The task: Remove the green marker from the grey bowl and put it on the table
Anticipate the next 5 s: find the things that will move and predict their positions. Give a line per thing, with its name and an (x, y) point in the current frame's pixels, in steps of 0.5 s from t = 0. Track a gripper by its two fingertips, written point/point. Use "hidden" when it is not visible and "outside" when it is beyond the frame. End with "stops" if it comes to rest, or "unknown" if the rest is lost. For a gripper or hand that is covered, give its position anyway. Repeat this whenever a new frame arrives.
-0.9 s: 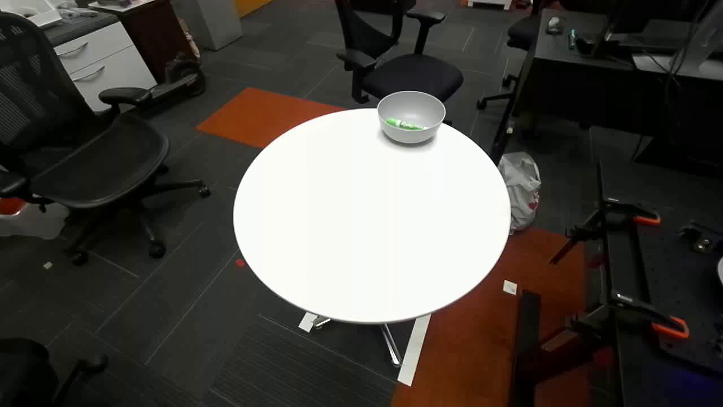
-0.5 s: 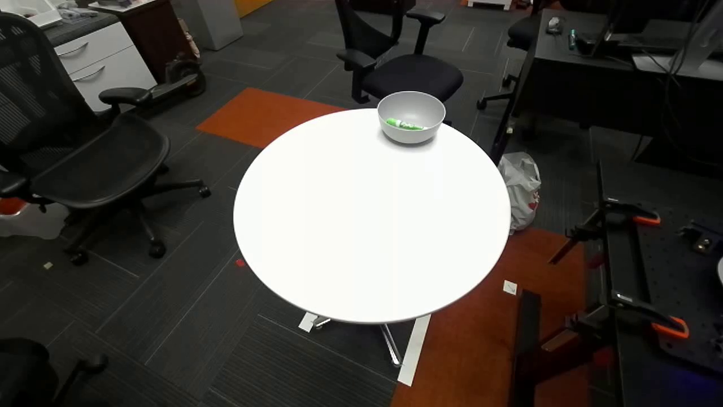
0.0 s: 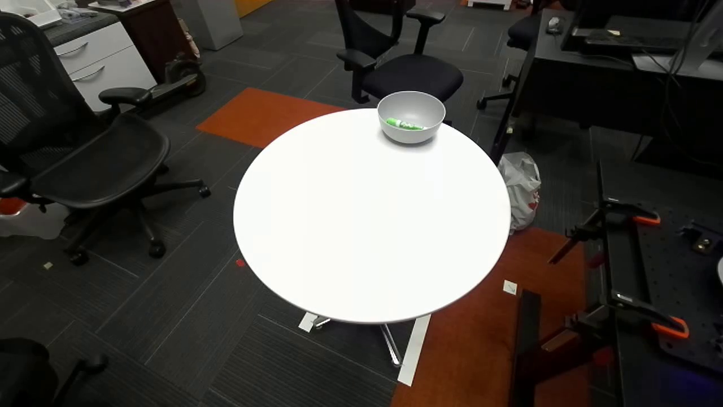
green marker: (406, 125) (406, 125) (406, 125) (406, 125) (406, 125) (406, 125) (406, 125) (406, 125) (407, 124) (405, 109) (400, 91)
gripper: (565, 5)/(567, 46) (493, 38)/(486, 71) (452, 79)/(439, 105) (431, 92)/(416, 115) (421, 100)/(406, 122) (415, 98)/(400, 120) (415, 102)/(400, 123) (414, 109)/(401, 128) (409, 120)/(405, 127) (403, 111)/(400, 115) (396, 83)/(393, 88)

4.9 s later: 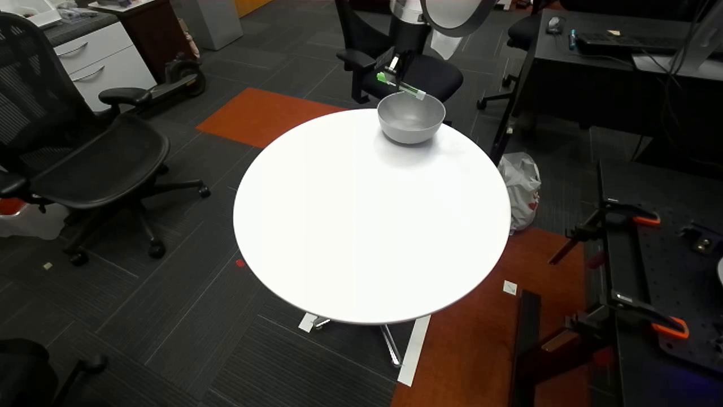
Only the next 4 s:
green marker: (401, 86) (390, 122) (379, 159) (371, 194) (375, 225) (379, 253) (380, 272) (382, 286) (384, 292)
gripper: (397, 84)/(393, 89) (382, 118)/(379, 124) (365, 166)/(363, 173) (362, 192)/(363, 200) (373, 222)/(376, 230) (368, 253)/(372, 262) (362, 251)/(371, 272) (348, 234)/(365, 276) (345, 231)/(362, 274)

